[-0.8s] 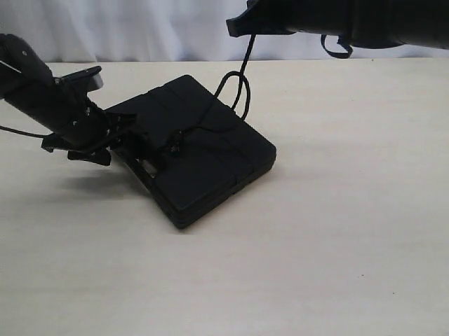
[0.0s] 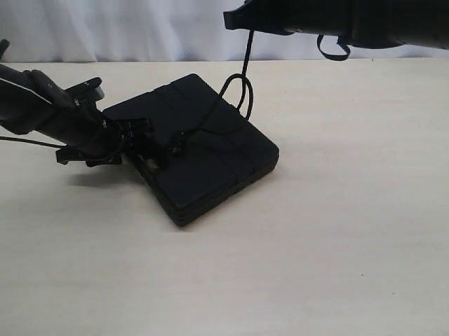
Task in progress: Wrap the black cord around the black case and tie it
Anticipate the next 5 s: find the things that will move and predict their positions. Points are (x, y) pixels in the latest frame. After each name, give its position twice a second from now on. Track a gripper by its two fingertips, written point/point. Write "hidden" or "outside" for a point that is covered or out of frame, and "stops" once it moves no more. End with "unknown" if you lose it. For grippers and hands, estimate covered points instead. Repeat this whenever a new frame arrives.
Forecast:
black plastic case: (189, 146) (168, 150) (150, 158) (149, 165) (148, 168) (157, 166) (172, 163) (186, 160) stops
black cord: (219, 107) (224, 116) (246, 134) (255, 137) (260, 143) (264, 145) (270, 142) (276, 139) (285, 143) (298, 151) (310, 159)
robot's left gripper: (119, 163)/(144, 153) (106, 140)/(119, 135) (93, 136)/(105, 133) (95, 159)/(104, 157) (95, 157)/(105, 155) (97, 154)/(106, 152) (111, 125)/(135, 121) (76, 103)/(100, 100) (55, 121)/(61, 121) (38, 126)/(39, 126) outside
robot's right gripper: (246, 8)/(249, 8) (300, 15)/(303, 14) (366, 80)/(370, 80) (382, 99)/(385, 99) (381, 130)/(384, 130) (381, 137)/(384, 137) (392, 121)/(395, 121) (403, 74)/(406, 74) (383, 73)/(401, 77) (406, 142)/(409, 142) outside

